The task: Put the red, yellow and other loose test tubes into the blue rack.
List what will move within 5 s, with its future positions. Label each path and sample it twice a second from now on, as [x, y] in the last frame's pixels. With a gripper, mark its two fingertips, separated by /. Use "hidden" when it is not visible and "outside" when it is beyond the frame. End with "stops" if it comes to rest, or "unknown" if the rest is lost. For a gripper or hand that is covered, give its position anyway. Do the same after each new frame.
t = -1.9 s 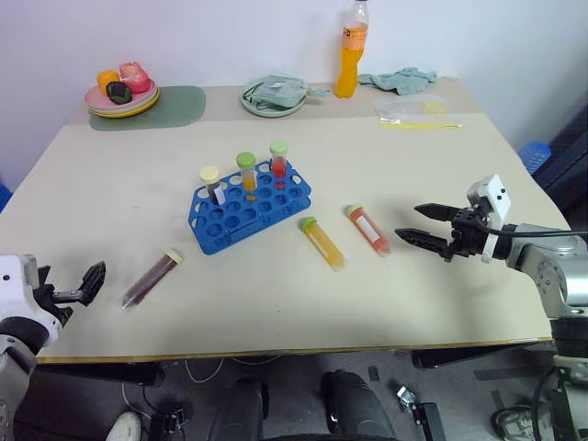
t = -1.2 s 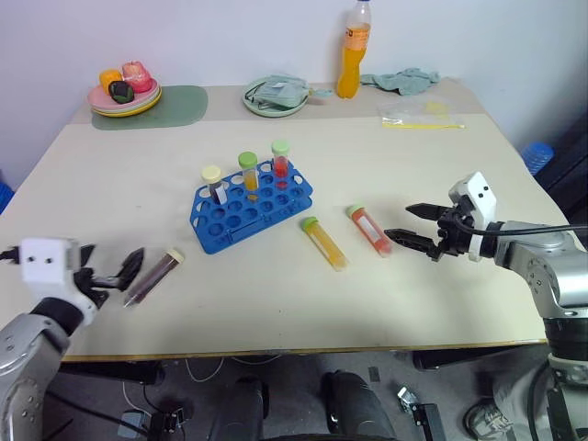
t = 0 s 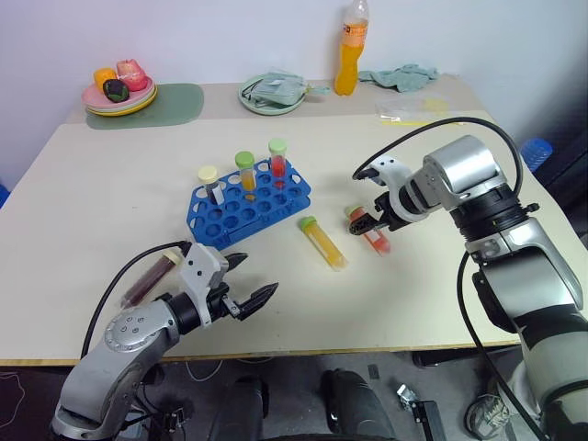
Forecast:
red test tube with light green cap: [368, 230] [362, 224] [281, 155] [288, 163] [283, 161] [286, 164] [286, 175] [287, 180] stops
yellow test tube with green cap: [324, 243] [324, 243] [321, 240] [315, 241] [315, 241] [315, 241] [315, 241] [315, 241] [315, 241] [315, 241] [287, 231]
left gripper: [248, 255]/[278, 283] [256, 249]/[287, 279] [227, 242]/[260, 264] [230, 239]/[263, 261] [231, 236]/[264, 259] [232, 237]/[266, 259] [232, 238]/[266, 260] [230, 244]/[263, 267] [226, 253]/[258, 278] [222, 263]/[253, 289] [220, 260]/[252, 287]
right gripper: [350, 231]/[371, 212] [353, 223]/[367, 214] [271, 152]/[291, 147] [277, 160]/[297, 157] [274, 158]/[292, 155] [277, 160]/[293, 157] [271, 170]/[298, 161] [275, 183]/[307, 169] [286, 212]/[313, 197] [298, 241]/[320, 224] [279, 234]/[291, 222]

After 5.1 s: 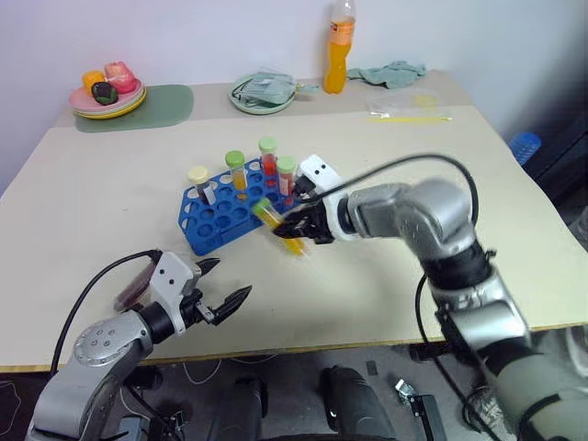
yellow test tube with green cap: [280, 229] [238, 172] [243, 178] [247, 186] [251, 195] [251, 195] [251, 195] [266, 193] stops
dark purple test tube with cream cap: [144, 279] [141, 282] [141, 282] [141, 282] [141, 282] [137, 281] [132, 279] [172, 183] [214, 194] [228, 195] [226, 204]
left gripper: [220, 259]/[252, 286] [210, 246]/[243, 271] [197, 256]/[229, 280] [198, 253]/[231, 277] [160, 231]/[198, 252] [132, 257]/[159, 271] [123, 270]/[141, 285] [166, 183]/[188, 186] [207, 189]/[224, 190] [221, 192]/[239, 194] [211, 200]/[248, 200]
right gripper: [273, 232]/[285, 220] [229, 175]/[246, 164] [236, 181]/[252, 171] [236, 187]/[254, 175] [211, 192]/[243, 157] [245, 234]/[262, 191] [266, 269]/[272, 220] [274, 252]/[292, 216] [276, 244]/[298, 212] stops

